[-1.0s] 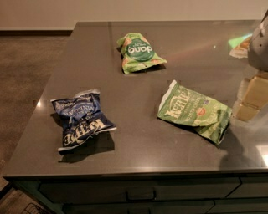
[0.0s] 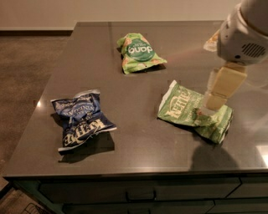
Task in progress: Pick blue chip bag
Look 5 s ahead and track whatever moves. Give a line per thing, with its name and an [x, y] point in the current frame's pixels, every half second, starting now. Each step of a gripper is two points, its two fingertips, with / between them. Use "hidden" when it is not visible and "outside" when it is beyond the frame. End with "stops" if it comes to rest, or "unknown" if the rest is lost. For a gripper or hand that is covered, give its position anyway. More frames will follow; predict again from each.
blue chip bag: [81, 120] [81, 120] [81, 120] [81, 120] [81, 120] [81, 120] [82, 117] [83, 114] [84, 111] [93, 100] [101, 88]
robot gripper: [204, 113]/[205, 48] [168, 113]/[167, 48] [137, 121]/[139, 57] [114, 132]/[117, 67] [99, 145]/[103, 79] [93, 151]/[97, 85] [92, 145]/[95, 93] [94, 133]/[96, 101] [96, 120]/[96, 109] [100, 104]/[100, 95] [104, 87]/[105, 82]

